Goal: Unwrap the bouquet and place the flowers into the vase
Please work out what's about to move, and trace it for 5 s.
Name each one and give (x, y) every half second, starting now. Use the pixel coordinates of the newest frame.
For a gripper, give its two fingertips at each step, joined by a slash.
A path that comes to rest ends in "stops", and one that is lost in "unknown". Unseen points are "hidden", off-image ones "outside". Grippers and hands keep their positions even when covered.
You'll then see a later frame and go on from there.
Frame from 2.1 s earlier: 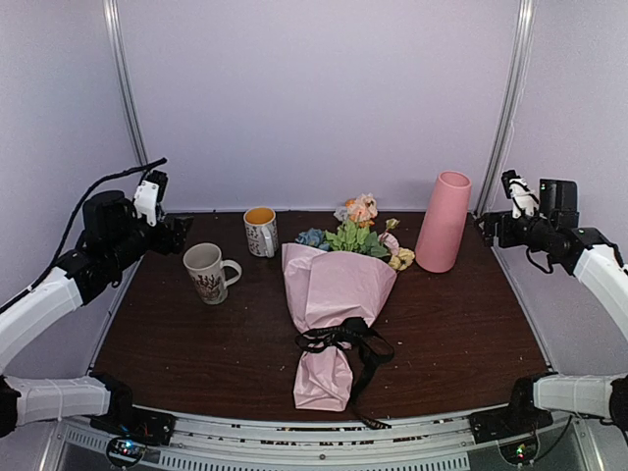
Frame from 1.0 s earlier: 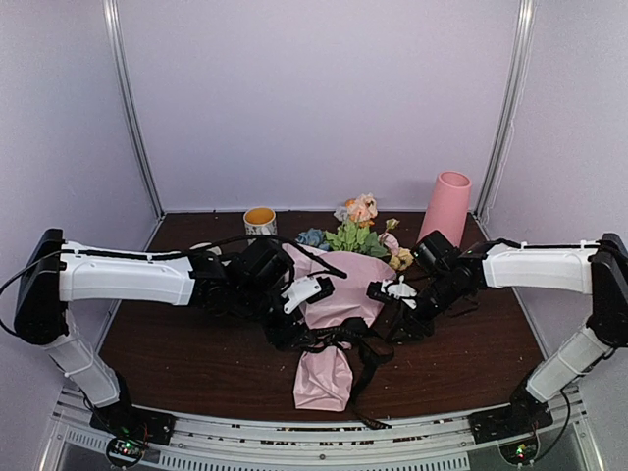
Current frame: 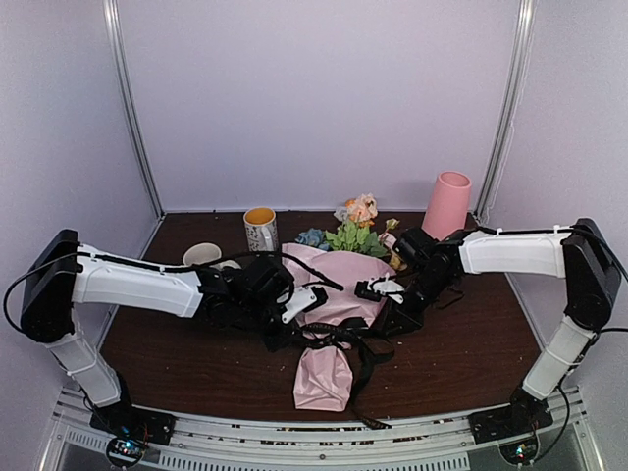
robot's left gripper: (299, 333)/(300, 333) (291, 325)/(291, 326) (294, 330)/(295, 331) (294, 332)/(295, 334) (294, 331)/(296, 338) (310, 355)/(312, 365) (293, 319)/(304, 334) (331, 317)/(340, 326) (328, 329)/(335, 335) (330, 327)/(331, 328) (333, 334)/(333, 334)
robot's right gripper: (382, 336)/(383, 330) (360, 319)/(361, 313) (356, 331)/(361, 323) (347, 325)/(350, 321) (348, 321)/(352, 315) (347, 326)/(354, 316) (342, 318)/(348, 309) (384, 284)/(390, 276) (400, 271)/(405, 261) stops

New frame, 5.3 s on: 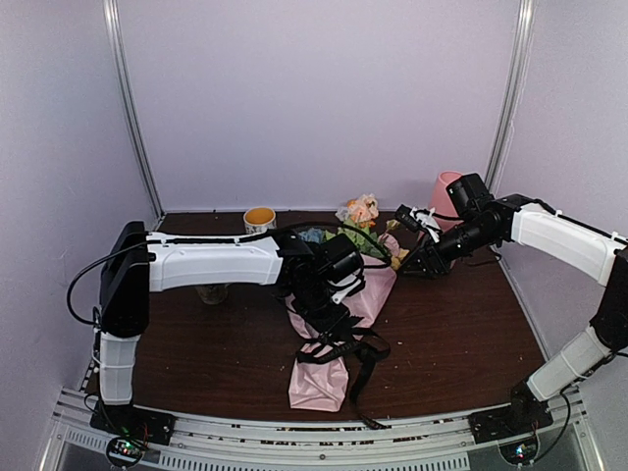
black printed ribbon: (349, 354) (344, 348) (325, 327) (309, 306) (301, 291) (296, 318) (296, 362) (296, 376) stops
robot's left gripper: (331, 328)/(331, 328) (311, 295)/(312, 295) (278, 245)/(278, 245) (247, 208)/(247, 208) (233, 164)/(234, 164) (238, 182)/(239, 183) (196, 248)/(221, 272) (312, 315)/(316, 325) (323, 327)/(324, 337) (313, 337)/(313, 343) (316, 340)/(316, 344)
robot's right gripper: (399, 273)/(404, 263) (397, 278)/(402, 268) (396, 282)/(400, 273) (395, 283)/(399, 274) (395, 284)/(398, 275) (395, 284)/(399, 275) (384, 309)/(385, 298) (371, 328)/(373, 320) stops

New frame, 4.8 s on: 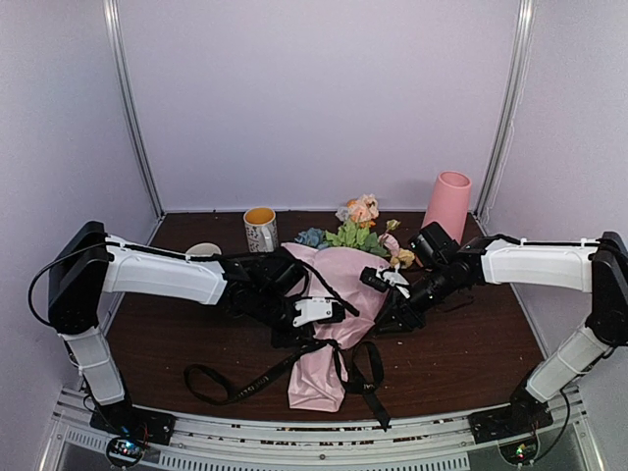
black printed ribbon: (296, 376) (296, 374) (293, 368) (293, 367) (295, 364) (298, 359) (300, 359) (301, 359) (302, 359) (304, 358) (311, 355)
robot's left gripper: (313, 336)/(313, 343) (313, 340)/(313, 341) (287, 332)/(287, 332) (270, 334)/(270, 334) (273, 330)/(273, 331) (271, 332)/(271, 332) (266, 337)/(266, 338) (260, 334)/(265, 340) (251, 336)/(259, 346) (270, 338)/(278, 350) (295, 319)/(299, 328)
robot's right gripper: (375, 331)/(376, 323) (372, 334)/(374, 326) (358, 338)/(360, 330) (333, 358)/(335, 347) (317, 344)/(322, 331) (318, 335)/(320, 332) (339, 316)/(340, 315) (314, 321)/(319, 310) (296, 340)/(300, 334) (297, 330)/(297, 330) (305, 322)/(305, 322)

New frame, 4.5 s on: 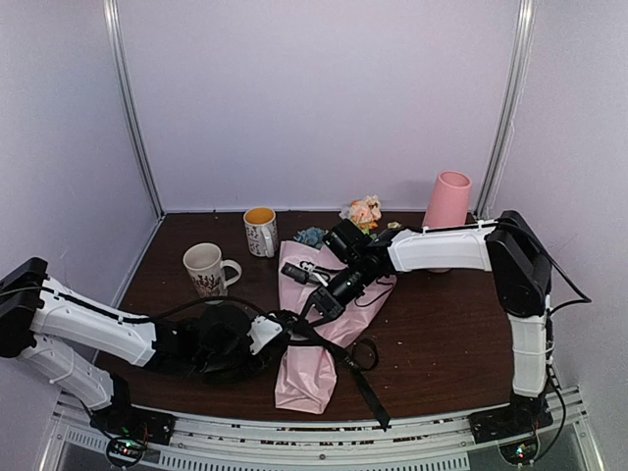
black printed ribbon: (304, 358) (311, 355) (320, 348) (326, 345) (323, 349) (322, 349) (328, 341) (346, 334) (363, 342) (366, 341) (360, 338)
robot's left gripper: (271, 336)/(279, 349) (295, 319)/(299, 326) (267, 329)/(267, 330) (246, 338)/(253, 346) (221, 303)/(246, 320) (216, 308)/(240, 323) (222, 312)/(243, 328) (269, 300)/(284, 325) (334, 309)/(342, 351) (332, 345)/(332, 346) (293, 303)/(293, 303)
robot's right gripper: (298, 329)/(298, 328) (306, 322)/(306, 321) (364, 291)/(364, 291) (399, 312)/(405, 307) (345, 301)/(348, 287) (304, 330)/(307, 312) (310, 312)/(310, 311) (392, 282)/(392, 282) (440, 295)/(441, 294) (445, 304)/(456, 293) (435, 288)/(446, 277)

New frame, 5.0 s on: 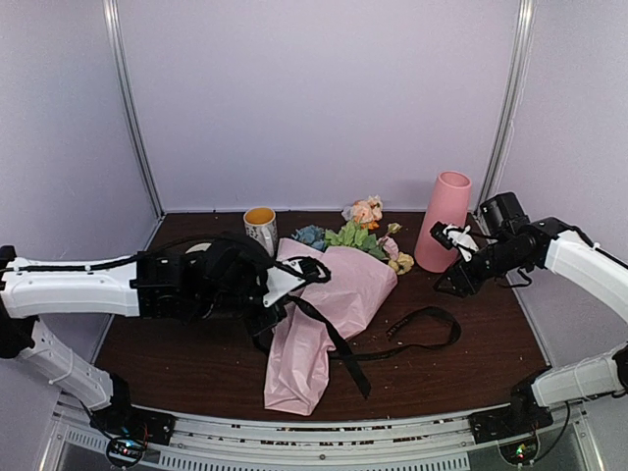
black printed ribbon: (359, 338) (330, 340) (305, 346) (304, 353) (303, 353) (302, 353) (302, 353) (302, 353) (302, 353) (302, 353) (293, 354)
pink and purple wrapping paper: (320, 315) (320, 315) (320, 315) (320, 315) (320, 315) (321, 315) (328, 319) (333, 323) (332, 322) (332, 322) (340, 326)
robot's left gripper: (288, 300)/(288, 300) (207, 322)/(207, 322) (176, 344)/(176, 344) (169, 358)/(199, 353) (182, 322)/(219, 321) (250, 323)/(281, 332) (357, 305)/(381, 323) (405, 339)/(420, 371) (360, 243)/(386, 285) (244, 283)/(278, 307) (240, 285)/(274, 302)
robot's right gripper: (435, 287)/(444, 276) (417, 271)/(426, 261) (407, 278)/(416, 268) (371, 291)/(378, 274) (291, 290)/(300, 270) (307, 270)/(318, 251) (410, 224)/(424, 207) (427, 240)/(440, 224) (409, 260)/(416, 241) (377, 326)/(368, 303) (377, 331)/(377, 330)

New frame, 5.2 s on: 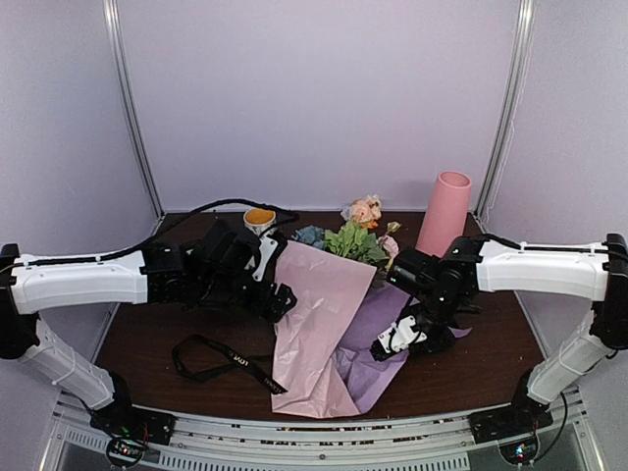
pink and purple wrapping paper: (348, 330) (358, 335) (358, 335) (358, 335) (359, 335) (356, 338) (341, 343) (335, 340) (327, 336) (324, 344) (324, 345)
robot's left gripper: (263, 286)/(295, 302) (309, 295)/(345, 321) (342, 290)/(375, 318) (337, 297)/(364, 325) (349, 319)/(356, 327) (290, 289)/(291, 289) (230, 327)/(250, 339) (194, 351)/(224, 369) (182, 332)/(219, 345) (222, 316)/(258, 335) (260, 358)/(284, 382)
robot's right gripper: (413, 353)/(413, 352) (438, 368)/(429, 351) (466, 314)/(466, 287) (463, 310)/(465, 285) (456, 307)/(458, 281) (438, 316)/(438, 291) (379, 363)/(372, 338) (347, 380)/(349, 361) (331, 382)/(331, 382) (347, 458)/(342, 452) (392, 418)/(373, 397)

